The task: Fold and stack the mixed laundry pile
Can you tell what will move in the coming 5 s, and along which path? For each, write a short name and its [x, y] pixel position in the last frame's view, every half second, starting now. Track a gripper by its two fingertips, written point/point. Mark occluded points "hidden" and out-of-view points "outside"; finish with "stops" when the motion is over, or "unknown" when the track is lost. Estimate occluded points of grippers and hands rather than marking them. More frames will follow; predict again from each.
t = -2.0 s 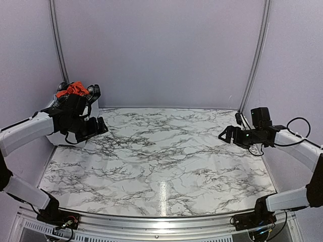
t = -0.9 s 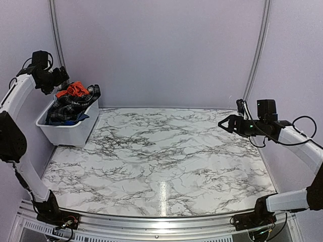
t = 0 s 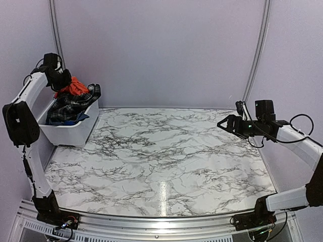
orange T-shirt: [73, 87] [65, 69] [152, 62] [139, 176] [138, 179] [138, 179] [138, 179] [140, 177] [150, 172] [154, 170] [161, 166]
robot's left gripper: [70, 82]/[70, 82] [61, 53]/[61, 53] [129, 34]/[129, 34] [100, 116]/[115, 109] [100, 155]/[112, 156] [101, 178]/[111, 178] [113, 179]/[113, 179] [139, 136]/[139, 136] [191, 125]/[191, 125] [197, 128]/[197, 128] [194, 121]/[197, 120]
robot's right gripper: [218, 124]/[229, 130] [216, 125]/[227, 130] [216, 117]/[226, 122] [217, 119]/[228, 123] [191, 146]/[201, 146] [160, 169]/[170, 167] [159, 167]/[169, 165] [179, 146]/[187, 147] [194, 139]/[199, 138] [188, 147]/[197, 145] [189, 140]/[189, 140]

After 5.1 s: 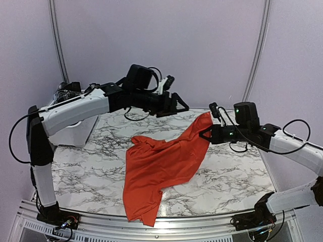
orange T-shirt: [162, 165] [170, 171] [179, 166] [186, 167] [187, 167] [179, 168] [170, 176] [169, 176] [169, 176] [170, 172] [169, 167]
robot's left gripper: [177, 112]/[187, 109] [132, 138]/[148, 138] [137, 148]/[137, 148] [117, 158]/[125, 158] [144, 153]/[149, 152] [112, 172]/[112, 172] [103, 161]/[115, 159] [123, 159]/[131, 157] [131, 135]/[131, 135] [128, 147]/[137, 143] [113, 140]/[113, 140]
robot's right gripper: [200, 134]/[200, 134] [217, 144]/[217, 144] [227, 132]/[227, 132] [228, 142]/[228, 142] [228, 136]/[228, 136] [231, 138]/[231, 138] [227, 147]/[227, 147] [225, 146]/[225, 146] [225, 144]/[225, 144] [228, 139]/[228, 139] [226, 139]/[226, 139]

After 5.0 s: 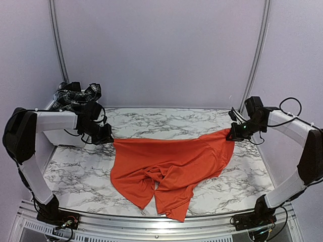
orange T-shirt: [169, 167] [167, 170] [169, 161] [171, 152] [173, 136] [179, 90] [189, 103] [181, 135] [173, 168] stops
robot's left gripper: [113, 141]/[113, 141] [109, 143]/[120, 139] [118, 142]/[126, 139] [127, 141]/[127, 141] [117, 96]/[117, 96] [101, 55]/[101, 55] [76, 38]/[76, 38] [106, 94]/[110, 93] [102, 101]/[119, 100] [109, 127]/[123, 127] [117, 133]/[127, 133]
robot's right gripper: [227, 139]/[227, 139] [221, 145]/[221, 145] [220, 148]/[220, 148] [219, 145]/[219, 145] [225, 105]/[225, 105] [255, 61]/[255, 61] [290, 33]/[290, 33] [219, 94]/[226, 94] [212, 96]/[226, 95] [197, 124]/[208, 125] [195, 129]/[205, 130]

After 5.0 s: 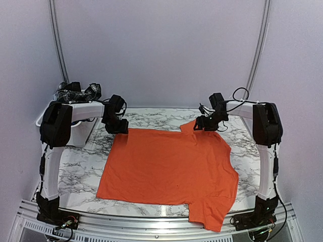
orange T-shirt: [172, 170] [172, 169] [172, 169] [172, 169] [172, 169] [171, 161] [170, 154] stops
robot's left gripper: [117, 133]/[127, 133] [116, 126]/[124, 125] [114, 123]/[124, 121] [114, 118]/[124, 117] [116, 134]/[125, 134] [116, 128]/[123, 128] [113, 125]/[125, 123] [111, 105]/[127, 103] [97, 148]/[115, 146] [95, 161]/[112, 155] [95, 162]/[111, 155]
robot's right gripper: [195, 129]/[205, 130] [198, 121]/[207, 122] [201, 112]/[210, 114] [202, 125]/[210, 126] [201, 134]/[208, 136] [199, 127]/[206, 128] [196, 118]/[205, 119] [209, 94]/[220, 96] [219, 143]/[230, 147] [219, 180]/[226, 184] [218, 191]/[224, 194]

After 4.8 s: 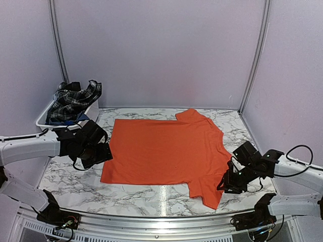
robot's left gripper: [95, 162]/[111, 156] [94, 162]/[111, 155] [94, 162]/[109, 155] [93, 163]/[109, 156] [91, 168]/[107, 162] [91, 180]/[100, 176] [98, 181]/[105, 178] [100, 183]/[105, 180] [102, 181]/[102, 181] [101, 179]/[101, 179] [103, 165]/[103, 165]
robot's right gripper: [217, 188]/[224, 191] [219, 192]/[225, 194] [222, 187]/[227, 189] [222, 188]/[226, 189] [223, 186]/[223, 186] [224, 185]/[224, 185] [224, 184]/[224, 184] [225, 184]/[225, 184] [225, 185]/[225, 185] [227, 184]/[227, 184] [230, 176]/[230, 176]

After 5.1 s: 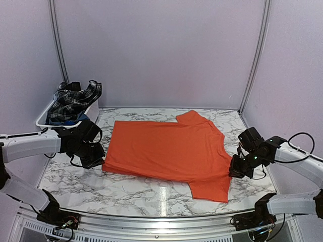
orange T-shirt: [172, 153] [173, 154] [172, 153] [171, 153] [170, 149] [169, 146] [169, 144] stops
robot's left gripper: [103, 162]/[103, 162] [104, 167]/[104, 167] [102, 169]/[102, 169] [102, 167]/[102, 167] [101, 159]/[101, 159] [104, 150]/[104, 150] [105, 148]/[105, 148] [107, 150]/[107, 150] [106, 151]/[106, 151] [106, 152]/[106, 152] [107, 149]/[107, 149]
robot's right gripper: [229, 174]/[229, 174] [221, 186]/[231, 191] [220, 199]/[225, 200] [221, 183]/[221, 183] [226, 156]/[226, 156] [224, 144]/[224, 144] [217, 137]/[217, 137] [214, 135]/[214, 135] [210, 133]/[210, 133] [209, 133]/[209, 133] [213, 131]/[213, 131]

